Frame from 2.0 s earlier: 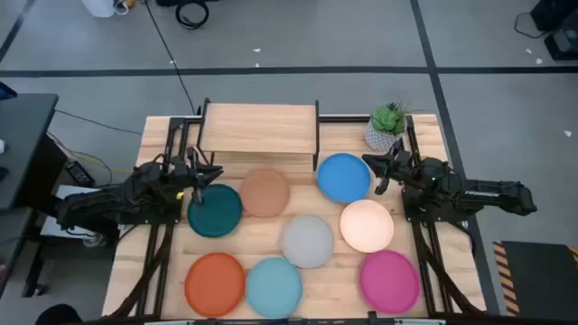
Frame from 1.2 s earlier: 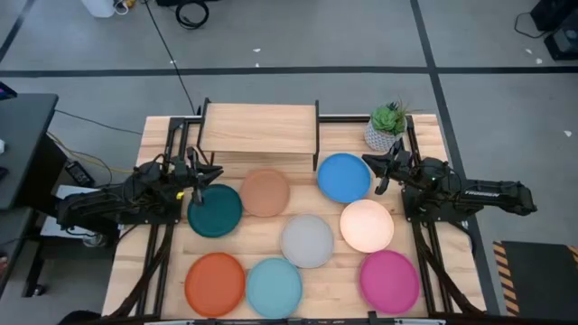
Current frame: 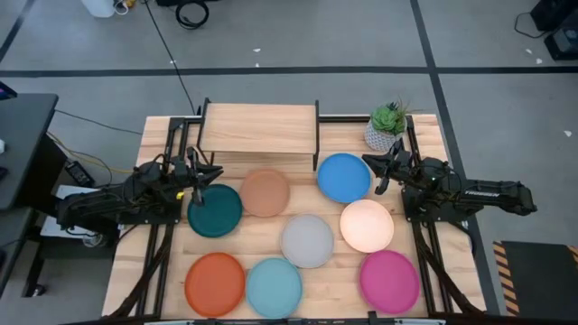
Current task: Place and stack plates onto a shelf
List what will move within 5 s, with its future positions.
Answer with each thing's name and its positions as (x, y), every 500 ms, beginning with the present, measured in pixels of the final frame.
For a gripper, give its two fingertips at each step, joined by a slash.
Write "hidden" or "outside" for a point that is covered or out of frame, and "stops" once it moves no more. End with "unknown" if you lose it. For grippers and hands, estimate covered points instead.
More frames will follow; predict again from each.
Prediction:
robot's left gripper: (224, 168)/(224, 171) (224, 168)/(224, 170) (219, 171)/(219, 174) (220, 182)/(219, 185) (241, 185)/(242, 192) (241, 196)/(243, 203) (233, 213)/(238, 218) (237, 218)/(242, 223) (234, 215)/(241, 223) (232, 216)/(237, 222) (234, 220)/(235, 220)
robot's right gripper: (362, 156)/(362, 155) (362, 156)/(362, 155) (365, 152)/(365, 151) (363, 154)/(363, 154) (356, 162)/(356, 160) (332, 165)/(332, 164) (324, 169)/(324, 168) stops

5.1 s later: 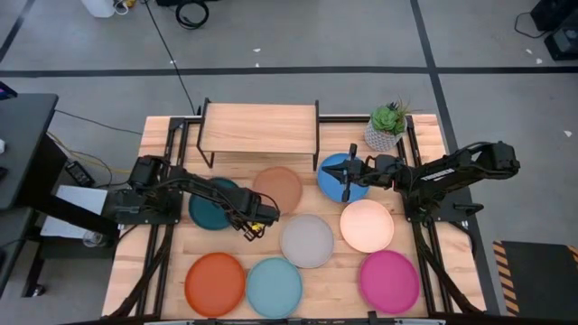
dark teal plate: (215, 204) (228, 207) (243, 190) (247, 163) (251, 136) (248, 127) (242, 129) stops
robot's left gripper: (234, 222)/(234, 222) (245, 229)/(245, 230) (253, 200)/(253, 200) (251, 146)/(251, 146) (261, 150)/(261, 150) (258, 147)/(258, 147) (251, 150)/(251, 151) (249, 146)/(249, 147) (249, 145)/(251, 150) (252, 138)/(254, 145) (245, 209)/(245, 216)

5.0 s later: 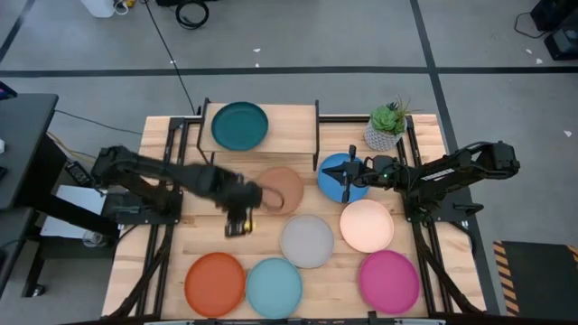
orange plate: (215, 284) (215, 284) (214, 285) (212, 287) (209, 289) (208, 287) (207, 285) (233, 235) (244, 165) (238, 133) (237, 123)
robot's left gripper: (245, 209)/(245, 216) (253, 253)/(251, 260) (240, 261)/(238, 268) (229, 260)/(227, 266) (227, 260)/(225, 265) (223, 262)/(223, 262) (215, 255)/(215, 255) (223, 211)/(223, 211) (220, 148)/(220, 149) (207, 113)/(208, 113) (210, 111)/(211, 111)

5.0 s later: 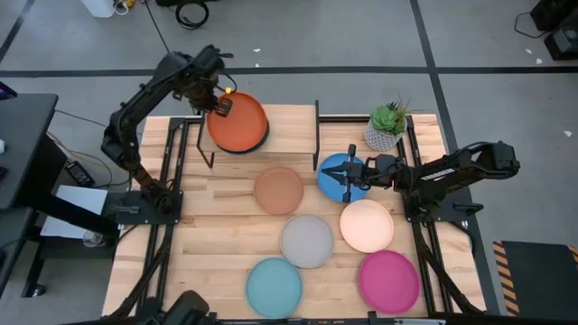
robot's left gripper: (210, 111)/(210, 111) (214, 110)/(216, 111) (241, 112)/(242, 113) (269, 121)/(272, 126) (275, 125)/(277, 133) (263, 122)/(265, 130) (281, 150)/(281, 158) (275, 214)/(275, 223) (270, 212)/(271, 220) (274, 206)/(272, 214) (268, 209)/(267, 213)

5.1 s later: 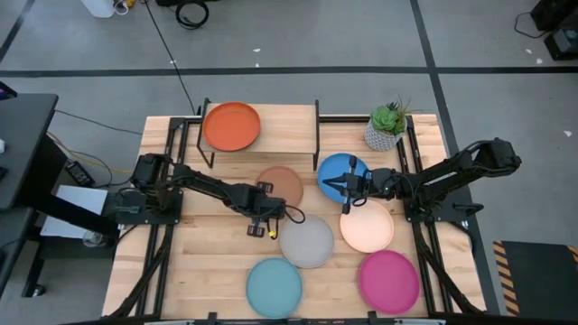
tan plate: (278, 189) (275, 194) (291, 148) (289, 123) (293, 125) (290, 126) stops
robot's left gripper: (268, 209)/(267, 212) (268, 217)/(268, 217) (286, 179)/(286, 180) (287, 145)/(288, 146) (289, 150)/(289, 151) (285, 150)/(285, 151) (284, 150)/(283, 153) (291, 169)/(289, 177) (277, 222)/(276, 229) (273, 246)/(274, 254) (275, 250)/(275, 258)

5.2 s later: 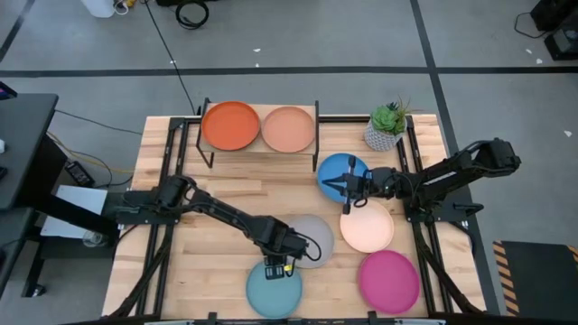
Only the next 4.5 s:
gray plate: (307, 241) (307, 241) (307, 241) (307, 241) (307, 241) (307, 241) (307, 233) (304, 218) (295, 181) (287, 124)
robot's left gripper: (275, 251)/(275, 259) (276, 252)/(277, 257) (275, 244)/(276, 249) (280, 233)/(278, 236) (285, 235)/(278, 238) (284, 238)/(278, 240) (282, 241)/(282, 241) (281, 233)/(281, 233) (276, 203)/(276, 203) (284, 144)/(284, 144)

